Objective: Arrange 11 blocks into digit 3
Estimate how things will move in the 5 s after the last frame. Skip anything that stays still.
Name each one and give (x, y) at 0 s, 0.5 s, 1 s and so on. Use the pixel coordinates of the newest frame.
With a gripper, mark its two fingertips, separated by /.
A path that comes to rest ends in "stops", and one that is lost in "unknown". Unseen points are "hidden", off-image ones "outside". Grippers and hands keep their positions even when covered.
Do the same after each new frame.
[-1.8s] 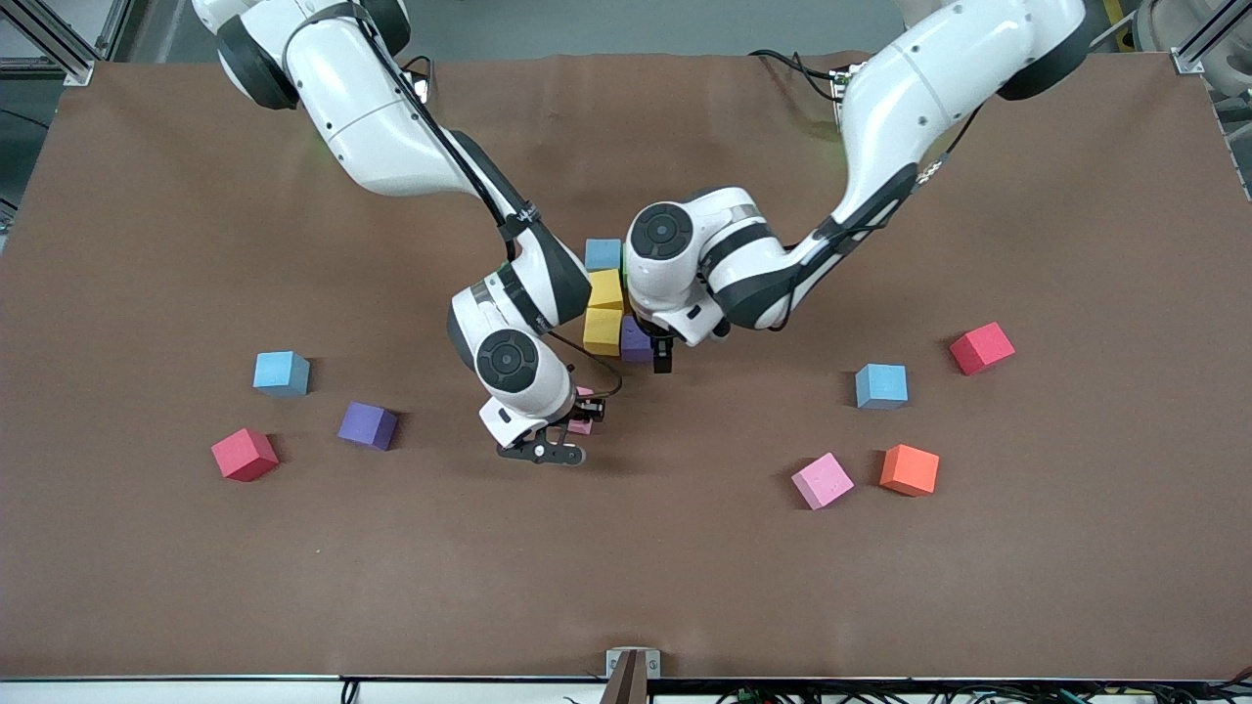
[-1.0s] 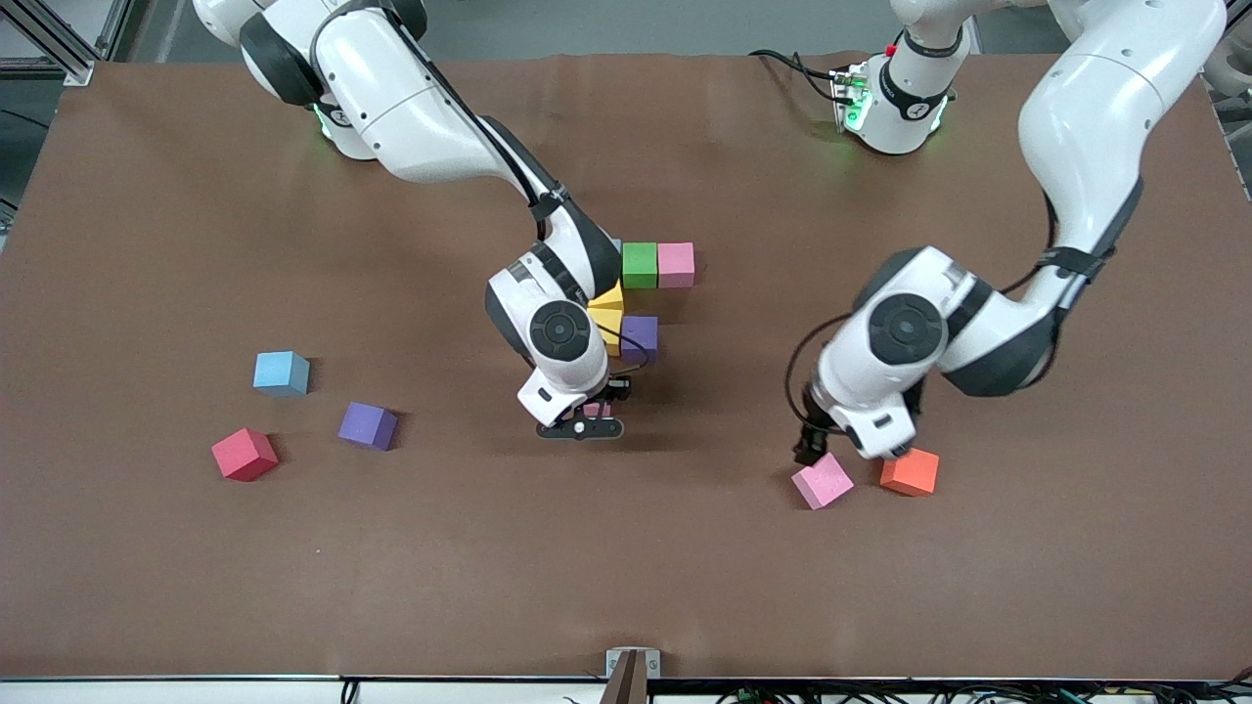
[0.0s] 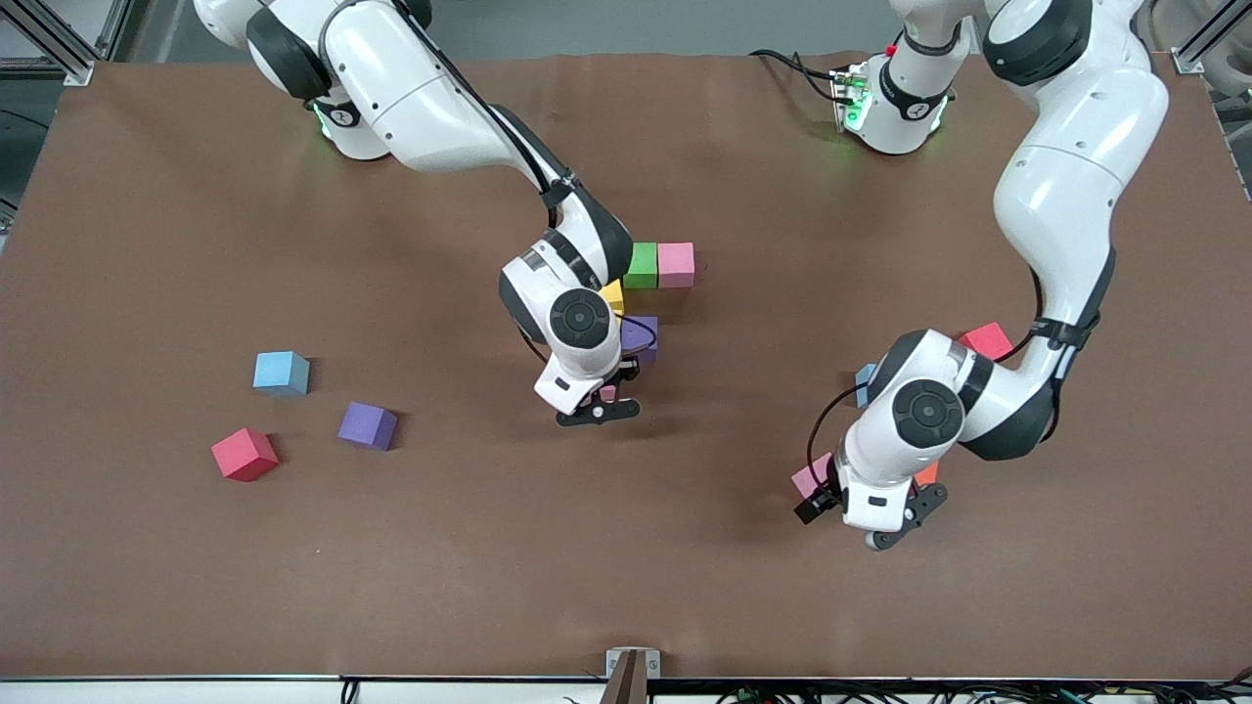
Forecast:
pink block: (601, 385) (607, 375) (611, 367) stops
pink block: (822, 481) (826, 481) (825, 478) (821, 475) (816, 476) (792, 463) (743, 422) (706, 378) (689, 355) (681, 344) (679, 339)
robot's left gripper: (810, 509)/(850, 475) (820, 513)/(859, 479) (821, 508)/(860, 474) (815, 502)/(856, 468) (809, 491)/(838, 470) (797, 485)/(816, 464) (749, 433)/(758, 405) (715, 381)/(715, 354) (698, 358)/(695, 330) (695, 354)/(693, 326) (692, 348)/(689, 321)
robot's right gripper: (583, 385)/(612, 381) (589, 378)/(618, 373) (595, 374)/(623, 367) (595, 374)/(623, 366) (585, 371)/(632, 356) (577, 370)/(627, 355) (490, 390)/(547, 371) (372, 435)/(423, 402) (328, 441)/(381, 421) (330, 415)/(382, 419) (333, 417)/(384, 422)

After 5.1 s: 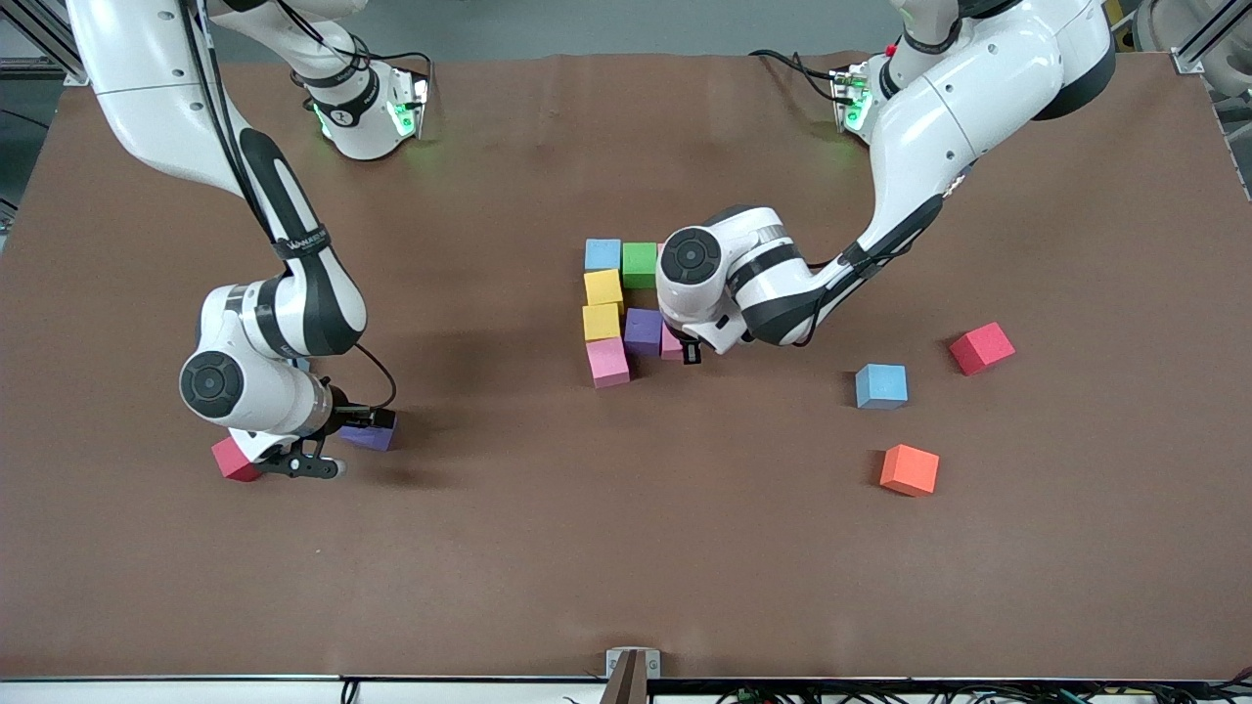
purple block: (368, 426) (368, 426) (384, 433) (405, 442) (438, 448) (544, 435) (580, 424) (610, 412) (617, 406) stops
robot's left gripper: (691, 347)/(688, 320) (685, 341)/(683, 314) (684, 342)/(681, 311) (684, 349)/(680, 300) (709, 347)/(704, 293) (782, 428)/(787, 370) (833, 460)/(854, 408) (880, 480)/(917, 438) (885, 483)/(932, 452) (889, 481)/(941, 459) (883, 481)/(936, 463)
robot's right gripper: (333, 417)/(385, 422) (332, 420)/(383, 425) (342, 424)/(383, 428) (350, 437)/(382, 439) (422, 447)/(457, 443) (531, 441)/(565, 430) (589, 445)/(622, 431) (608, 429)/(639, 414) (600, 411)/(631, 399) stops

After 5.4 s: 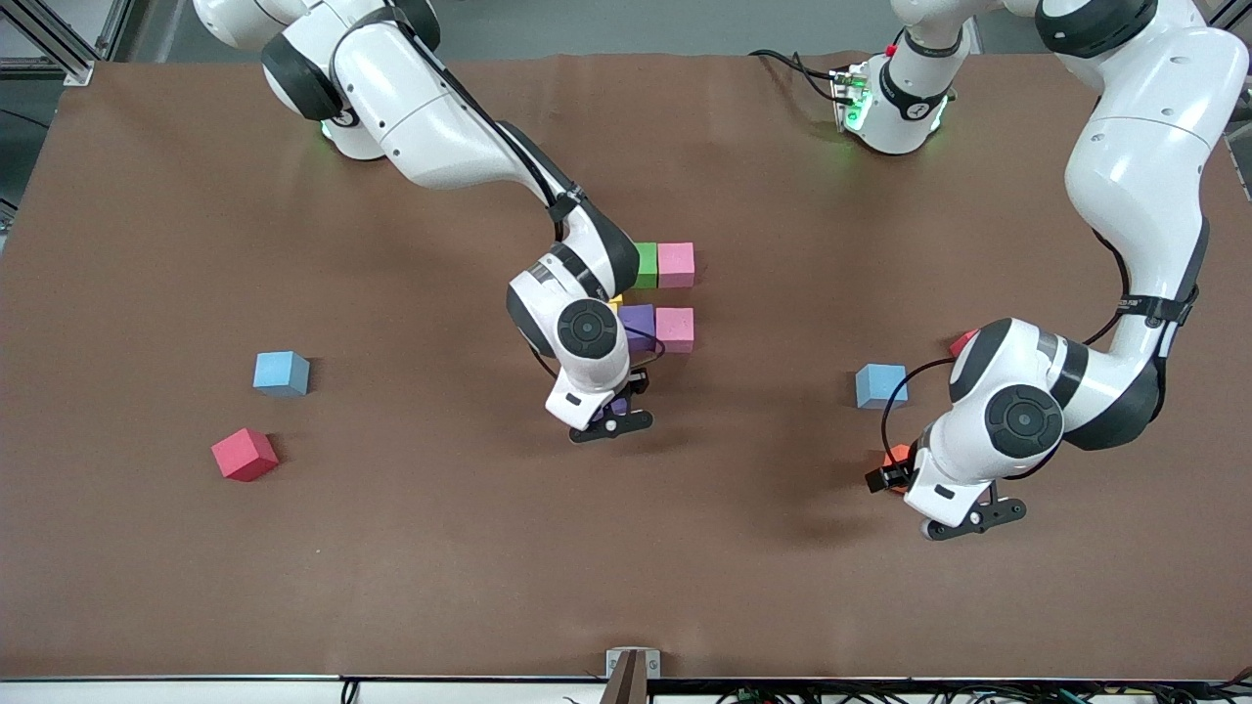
orange block: (910, 469) (908, 469) (906, 469) (906, 469) (906, 469) (895, 467) (829, 459) (748, 433) (692, 412) (673, 400) (661, 393)
robot's left gripper: (882, 480)/(936, 465) (896, 477)/(953, 478) (898, 472)/(955, 482) (896, 478)/(951, 487) (892, 477)/(946, 486) (888, 476)/(923, 475) (824, 474)/(853, 459) (729, 442)/(743, 413) (692, 417)/(693, 385) (686, 409)/(683, 378) (675, 399)/(671, 368)
robot's right gripper: (591, 404)/(622, 397) (587, 402)/(619, 396) (584, 401)/(619, 394) (570, 404)/(621, 396) (568, 396)/(625, 387) (449, 344)/(519, 342) (307, 299)/(382, 299) (154, 271)/(229, 270) (73, 262)/(152, 259) (64, 260)/(145, 257) (35, 255)/(120, 253)

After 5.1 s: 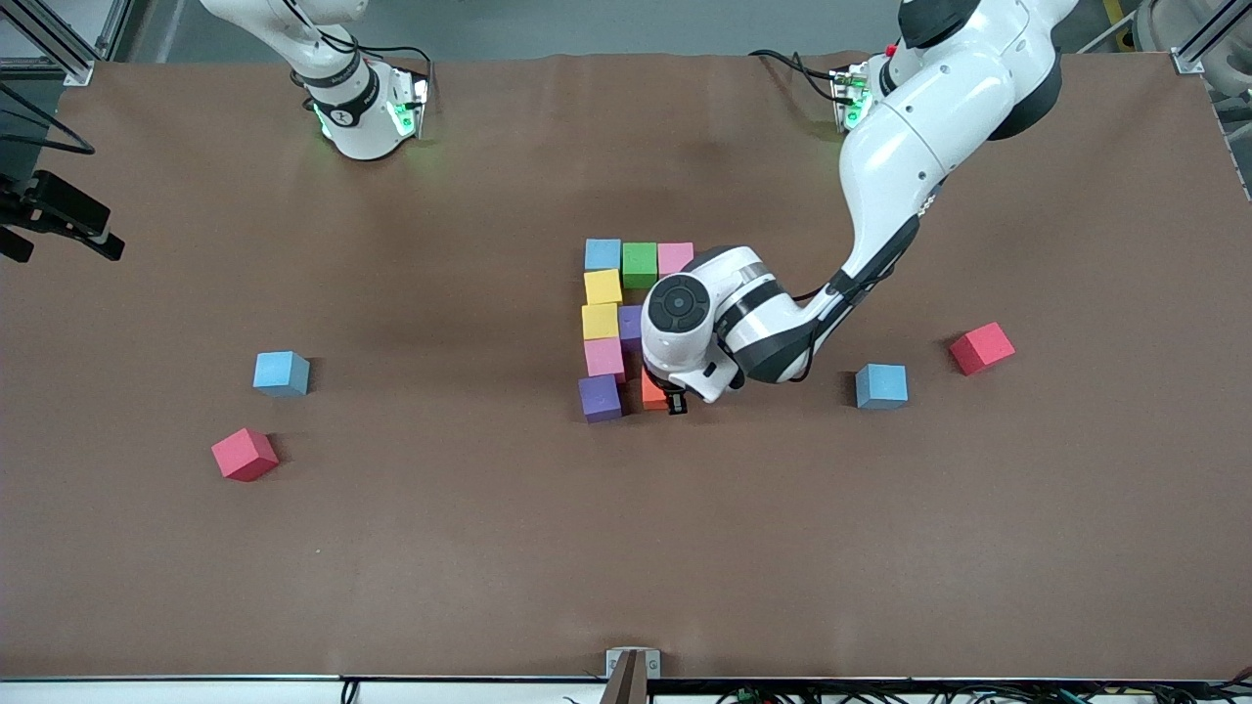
orange block: (659, 391) (650, 389) (644, 392) stops
robot's left gripper: (675, 398)/(670, 368) (667, 398)/(663, 368) (659, 403)/(655, 373) (654, 401)/(650, 371) (649, 400)/(645, 370) (649, 402)/(645, 372) (652, 407)/(648, 377) (653, 416)/(646, 369) (680, 418)/(674, 362) (798, 418)/(812, 362) (863, 403)/(905, 368)

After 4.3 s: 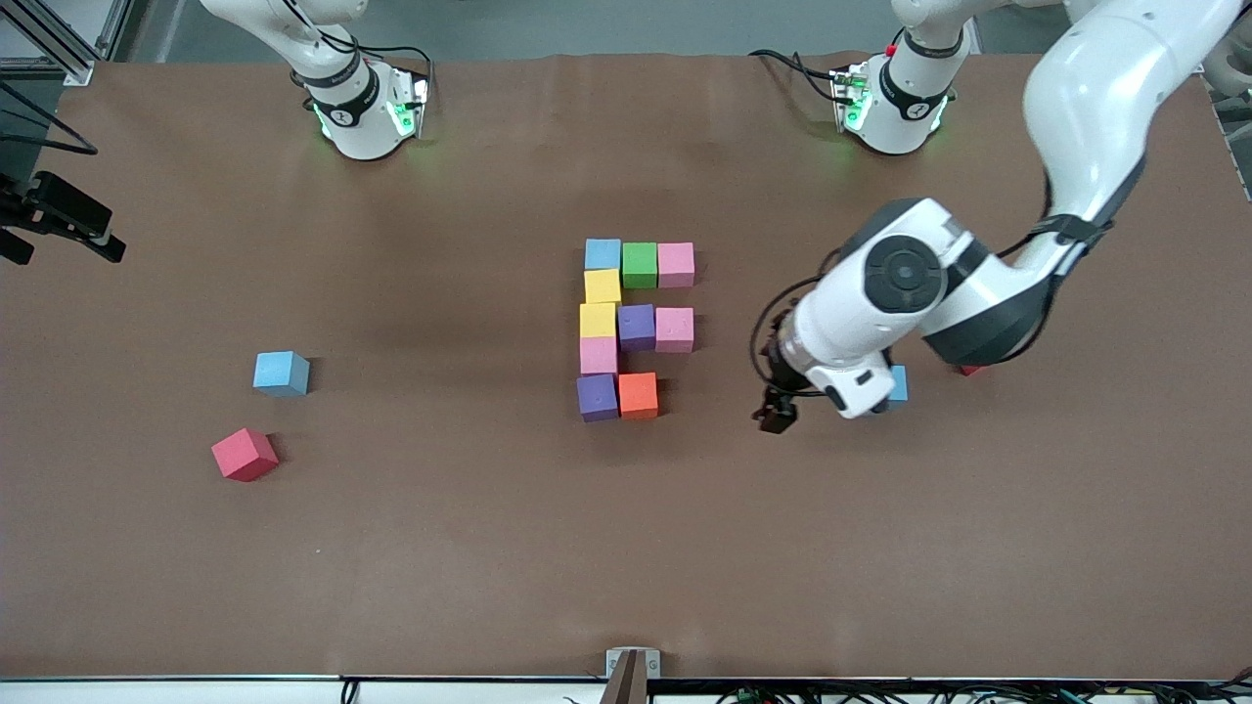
light blue block: (880, 385) (880, 385) (880, 385) (880, 385) (874, 390) (859, 398) (772, 416) (711, 417) (699, 413) (684, 401) (672, 396)
robot's left gripper: (764, 416)/(770, 357) (842, 409)/(874, 366) (881, 394)/(931, 374) (868, 392)/(919, 386) (866, 388)/(916, 385) (852, 402)/(884, 396) (765, 431)/(789, 410) (716, 432)/(722, 399) (706, 426)/(702, 393) (697, 413)/(691, 381) (680, 407)/(675, 375)

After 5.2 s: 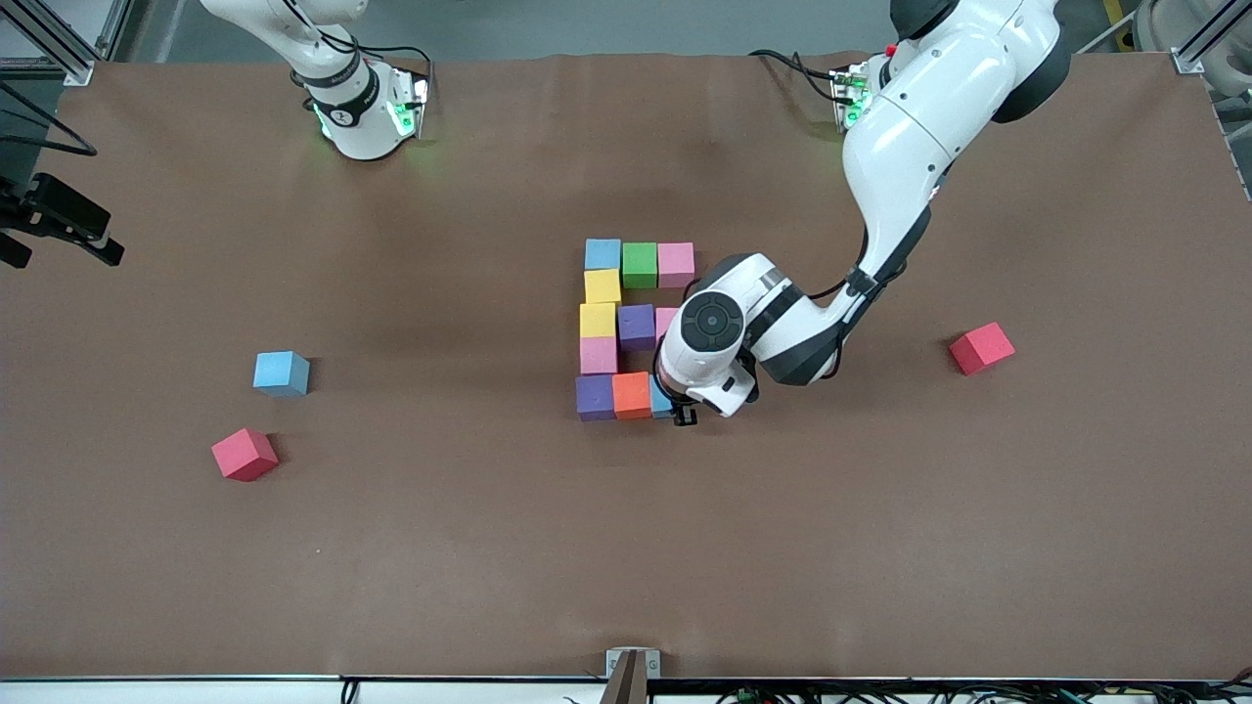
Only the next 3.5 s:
robot's left gripper: (678, 407)/(673, 376) (679, 413)/(673, 370) (686, 426)/(688, 374) (755, 435)/(790, 386) (848, 402)/(913, 370) (957, 313)/(1041, 299) (1031, 215)/(1115, 208) (1020, 226)/(1104, 222)

